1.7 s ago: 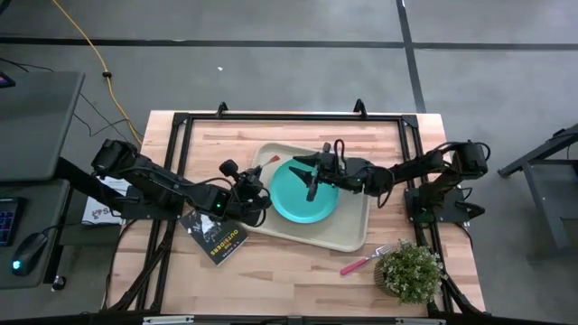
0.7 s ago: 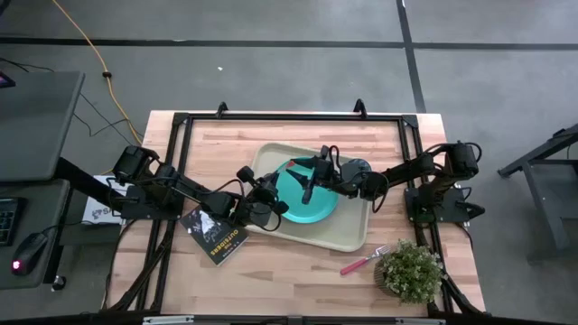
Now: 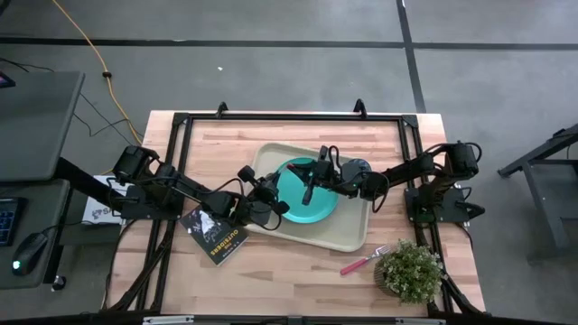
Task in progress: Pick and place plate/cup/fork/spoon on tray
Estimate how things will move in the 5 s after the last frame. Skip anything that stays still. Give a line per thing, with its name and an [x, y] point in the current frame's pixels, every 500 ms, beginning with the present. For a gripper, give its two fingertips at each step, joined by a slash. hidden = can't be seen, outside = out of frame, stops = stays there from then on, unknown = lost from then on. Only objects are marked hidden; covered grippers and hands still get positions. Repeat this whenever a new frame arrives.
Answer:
orange-handled spoon: [277, 172] [281, 168] [282, 162] [282, 155] [282, 149] [272, 154] [262, 159] [253, 163] [249, 159] [244, 153] [238, 149]
robot's left gripper: [280, 172]/[280, 172] [280, 172]/[281, 174] [266, 171]/[272, 179] [262, 172]/[265, 180] [259, 169]/[258, 175] [259, 162]/[256, 167] [257, 157]/[254, 162] [257, 155]/[254, 160] [253, 155]/[253, 156] [249, 149]/[249, 149] [246, 147]/[246, 147]
robot's right gripper: [287, 166]/[288, 166] [289, 163]/[289, 163] [294, 161]/[294, 161] [304, 156]/[304, 156] [296, 152]/[296, 152] [274, 162]/[274, 162] [270, 172]/[270, 172] [265, 176]/[265, 176] [266, 171]/[266, 171] [268, 167]/[274, 160] [284, 168]/[291, 159]

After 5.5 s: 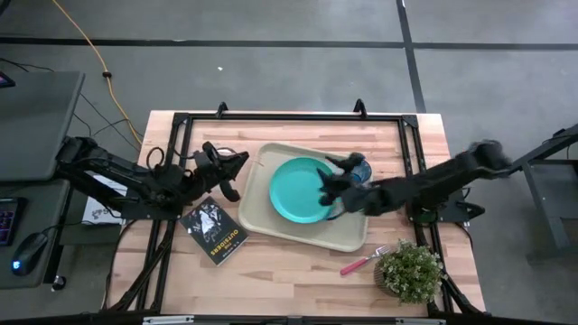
orange-handled spoon: [240, 156] [254, 162] [260, 178] [261, 180] stops
robot's left gripper: [249, 153]/[249, 153] [259, 164]/[259, 164] [264, 191]/[264, 191] [265, 190]/[265, 190] [265, 188]/[265, 188] [265, 182]/[266, 182] [264, 181]/[265, 182] [263, 176]/[266, 179] [264, 156]/[267, 160] [260, 184]/[260, 191] [255, 186]/[255, 193]
robot's right gripper: [317, 168]/[324, 157] [330, 185]/[334, 173] [327, 190]/[331, 178] stops

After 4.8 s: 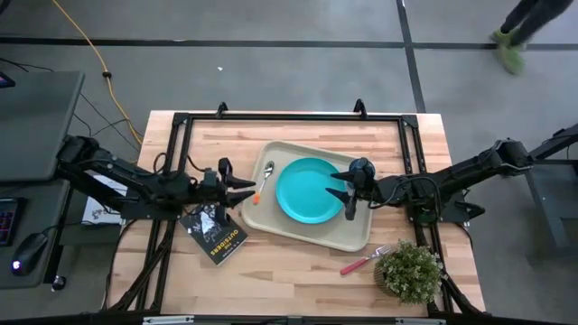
pink-handled fork: [365, 260] [365, 260] [365, 260] hidden hidden hidden hidden hidden [344, 242] [344, 239] [344, 237]
robot's right gripper: [326, 188]/[330, 176] [324, 197]/[327, 185] [323, 243]/[323, 230] [343, 284]/[341, 269] [348, 280]/[345, 267] [349, 279]/[347, 266] [348, 273]/[347, 269] [337, 275]/[336, 273] [319, 273]/[319, 273] [340, 249]/[340, 249] [358, 230]/[358, 230]

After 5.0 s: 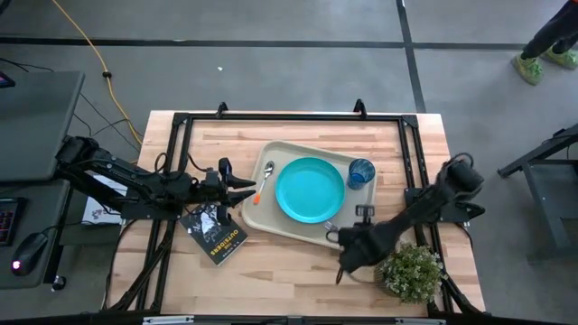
pink-handled fork: [344, 237] [345, 237] [345, 237] [346, 237] [346, 236] [324, 219] [306, 187] [299, 186] [292, 194] [284, 198] [280, 196]
robot's left gripper: [256, 185]/[256, 191] [256, 185]/[256, 191] [256, 185]/[256, 191] [256, 185]/[256, 191] [256, 185]/[256, 191] [256, 185]/[256, 191] [256, 185]/[256, 191] [259, 185]/[260, 192] [272, 187]/[274, 201] [279, 189]/[281, 203] [280, 194]/[280, 195]
robot's right gripper: [358, 230]/[358, 230] [348, 239]/[351, 230] [348, 242]/[351, 232] [349, 240]/[350, 232] [354, 238]/[355, 236] [321, 218]/[321, 216] [301, 185]/[301, 184] [293, 185]/[293, 183] [286, 194]/[286, 192] [279, 201]/[279, 199] [279, 199]/[279, 197]

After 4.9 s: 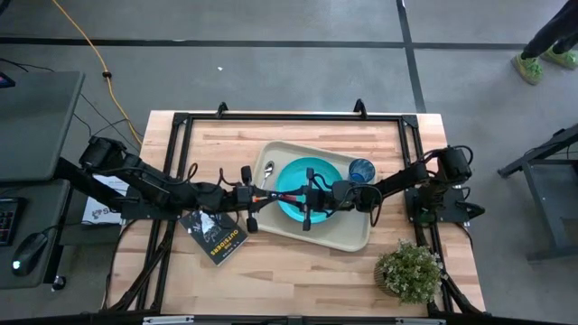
pink-handled fork: [283, 198] [269, 196] [259, 222] [265, 230] [268, 231] [273, 226] [282, 218] [308, 201] [333, 184] [309, 193] [284, 202]
robot's left gripper: [280, 194]/[280, 195] [275, 187]/[275, 187] [259, 231]/[259, 231] [268, 234]/[268, 234] [269, 233]/[269, 233] [270, 230]/[270, 230] [267, 207]/[266, 215] [255, 185]/[256, 194] [259, 184]/[260, 193] [271, 193]/[272, 203] [272, 199]/[272, 208]
robot's right gripper: [279, 199]/[279, 197] [282, 202]/[284, 190] [290, 224]/[287, 211] [285, 235]/[280, 223] [279, 250]/[272, 239] [277, 243]/[276, 242] [283, 227]/[283, 227] [290, 222]/[290, 221] [320, 191]/[320, 191] [282, 206]/[282, 205] [270, 209]/[270, 208]

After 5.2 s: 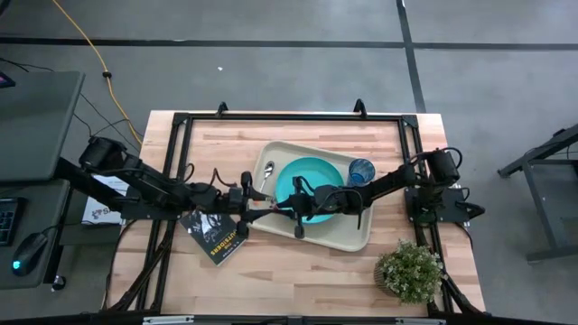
pink-handled fork: [275, 206] [274, 205] [270, 200] [262, 186] [264, 191] [269, 191] stops
robot's left gripper: [275, 201]/[275, 210] [279, 203]/[279, 207] [275, 198]/[275, 199] [267, 190]/[267, 190] [269, 196]/[269, 196] [271, 193]/[271, 193] [273, 190]/[273, 190] [271, 186]/[274, 188] [274, 180]/[277, 182] [280, 172]/[280, 172] [284, 173]/[284, 173]
robot's right gripper: [271, 210]/[271, 209] [271, 209]/[271, 209] [277, 207]/[278, 199] [296, 200]/[298, 189] stops

